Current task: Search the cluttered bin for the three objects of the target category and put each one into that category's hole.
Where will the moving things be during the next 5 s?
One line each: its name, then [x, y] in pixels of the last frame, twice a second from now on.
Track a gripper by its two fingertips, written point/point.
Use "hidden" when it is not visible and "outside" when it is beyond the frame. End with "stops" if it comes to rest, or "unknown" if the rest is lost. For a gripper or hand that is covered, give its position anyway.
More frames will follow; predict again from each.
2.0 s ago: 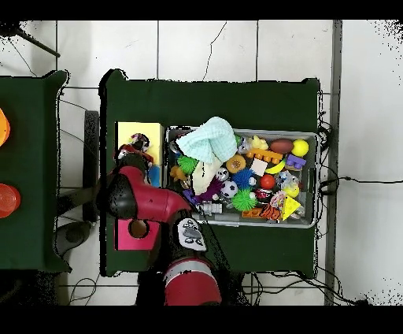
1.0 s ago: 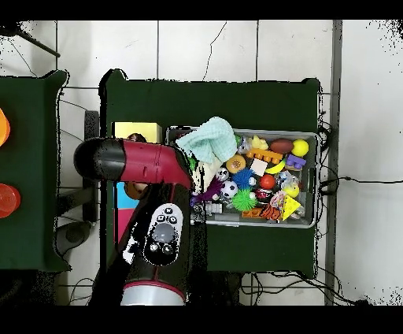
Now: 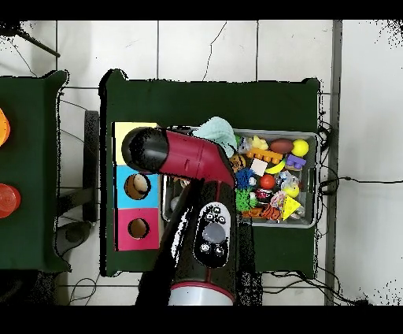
gripper: [166, 146]/[166, 146] [169, 148]/[169, 148] [174, 149]/[174, 149] [182, 151]/[182, 151] [187, 155]/[187, 155] [186, 157]/[186, 157] [174, 157]/[174, 157] [166, 149]/[166, 149] [169, 143]/[169, 143] [179, 141]/[180, 141] [173, 138]/[185, 142]

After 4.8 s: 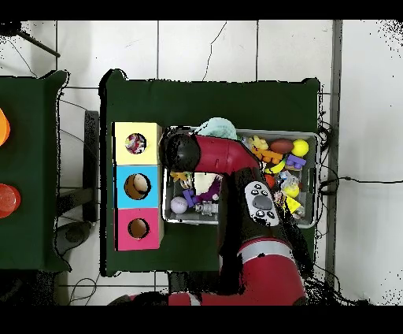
gripper: [179, 140]/[182, 142] [172, 137]/[184, 141] [173, 141]/[185, 145] [183, 143]/[194, 148] [188, 130]/[200, 135] [194, 121]/[206, 126] [199, 116]/[207, 120] [200, 121]/[200, 121] [197, 121]/[197, 121] [197, 123]/[197, 123] [205, 123]/[205, 123]

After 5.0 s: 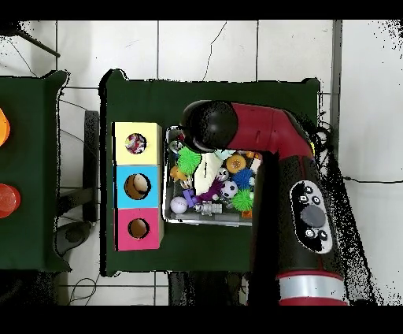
mint green cloth: [218, 136] [218, 136] [218, 136] [218, 136] [218, 136] [218, 136] [215, 134] [213, 134] [212, 134] [209, 134] [207, 132]
gripper: [208, 123]/[208, 123] [219, 122]/[219, 122] [218, 120]/[218, 120] [204, 123]/[210, 125] [200, 124]/[212, 128] [206, 126]/[218, 130] [208, 137]/[216, 139] [212, 138]/[213, 138] [212, 137]/[212, 137] [210, 141]/[211, 141] [210, 140]/[211, 140]

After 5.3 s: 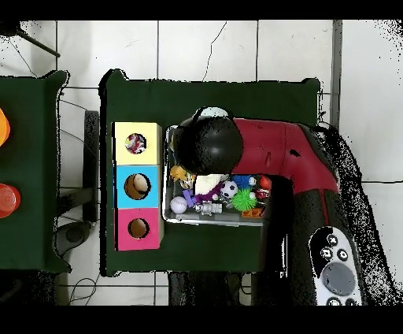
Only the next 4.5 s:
mint green cloth: [207, 129] [205, 135] [199, 136] [186, 129] [185, 120] stops
gripper: [213, 136]/[213, 136] [211, 145]/[211, 145] [204, 148]/[204, 148] [193, 145]/[208, 149] [195, 141]/[209, 145] [205, 144]/[218, 149] [216, 148]/[229, 153] [226, 156]/[238, 160] [234, 164]/[246, 169] [246, 170]/[257, 175]

